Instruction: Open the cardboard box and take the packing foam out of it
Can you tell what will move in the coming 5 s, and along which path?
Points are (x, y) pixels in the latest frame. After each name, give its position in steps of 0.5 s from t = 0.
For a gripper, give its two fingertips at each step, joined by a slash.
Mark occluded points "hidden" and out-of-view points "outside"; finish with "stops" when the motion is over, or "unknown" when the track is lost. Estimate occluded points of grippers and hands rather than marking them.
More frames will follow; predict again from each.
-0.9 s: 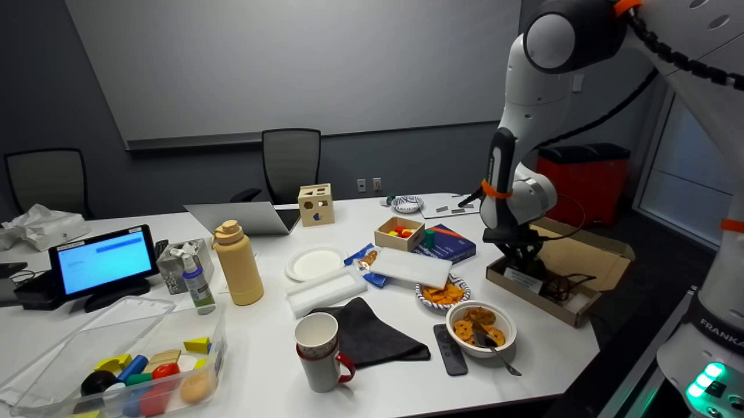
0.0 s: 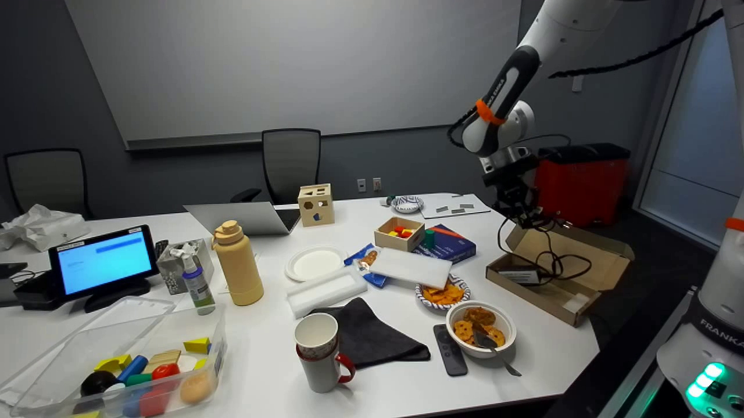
black power adapter with cable: (537, 257) (529, 247) (520, 239) (505, 228) (491, 216) (474, 218) (469, 225) (470, 236) (471, 247) (471, 257) (473, 264)
gripper: (532, 225)/(526, 228) (519, 211)/(513, 214) (511, 200)/(505, 202) (505, 179)/(498, 180) (487, 168)/(480, 169) (470, 171)/(464, 171) (465, 185)/(459, 184) (465, 193)/(460, 192) (473, 210)/(468, 208) (481, 234)/(477, 232) (482, 247)/(477, 243)

